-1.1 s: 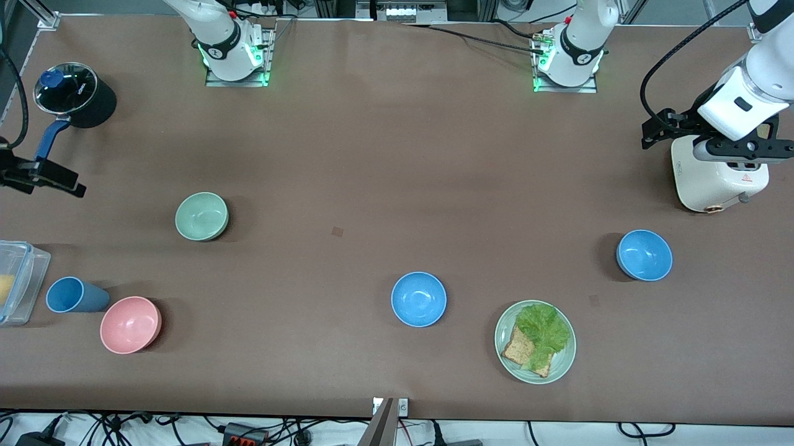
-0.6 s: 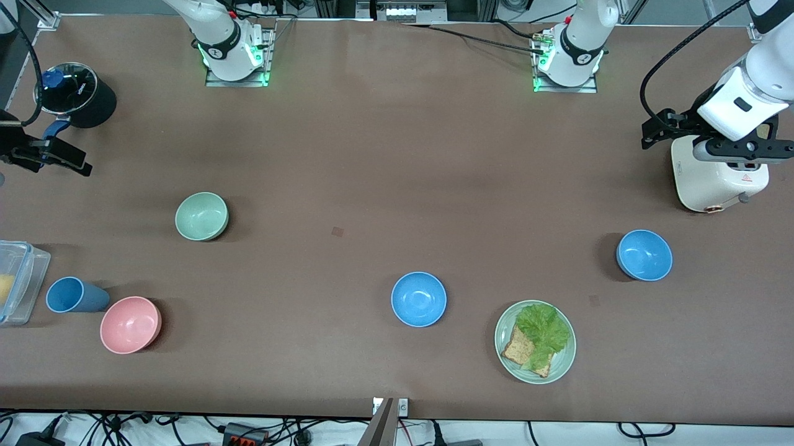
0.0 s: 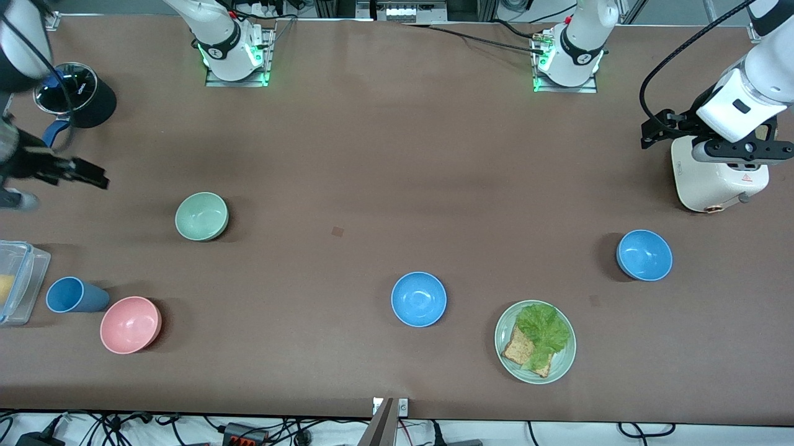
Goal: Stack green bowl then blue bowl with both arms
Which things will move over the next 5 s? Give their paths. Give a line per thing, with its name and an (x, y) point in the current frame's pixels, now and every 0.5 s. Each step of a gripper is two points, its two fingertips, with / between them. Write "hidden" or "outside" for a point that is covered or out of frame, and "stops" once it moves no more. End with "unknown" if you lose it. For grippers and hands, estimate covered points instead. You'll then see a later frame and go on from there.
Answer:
green bowl: (201, 217) (201, 217) (201, 217) (201, 217) (256, 215) (358, 197) (415, 194) (423, 198) stops
blue bowl: (644, 255) (644, 255) (644, 255) (644, 255) (641, 256) (634, 247) (605, 223) (549, 204) (498, 193) (445, 186) (425, 190)
robot's left gripper: (644, 145)/(690, 147) (655, 157)/(699, 156) (667, 227)/(700, 219) (649, 258)/(678, 250) (650, 259)/(665, 256) (658, 251)/(660, 251) (633, 223)/(635, 223) (567, 204)/(569, 204) (531, 193)/(533, 193) (458, 180)/(460, 180) (453, 187)/(455, 187)
robot's right gripper: (60, 181)/(105, 185) (120, 212)/(157, 214) (159, 211)/(190, 213) (176, 211)/(189, 211) (218, 217)/(220, 217) (350, 188)/(352, 188) (394, 191)/(396, 191) (390, 201)/(407, 203) (267, 218)/(307, 225) (170, 234)/(211, 244) (87, 236)/(129, 244)

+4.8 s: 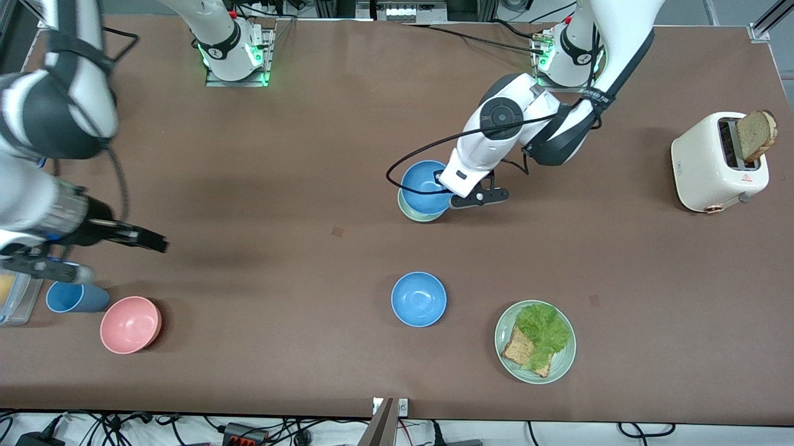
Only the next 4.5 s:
robot's left gripper: (453, 184)/(454, 184) (451, 193)/(453, 192) (442, 191)/(449, 190) (463, 195)/(482, 190) (535, 226)/(563, 225) (627, 236)/(664, 250) (680, 222)/(726, 228) (684, 167)/(728, 172) (675, 156)/(721, 156) (676, 155)/(724, 155)
robot's right gripper: (123, 238)/(163, 247) (42, 218)/(88, 222) (44, 187)/(92, 190) (56, 167)/(102, 170) (61, 170)/(106, 172) (57, 168)/(103, 170) stops

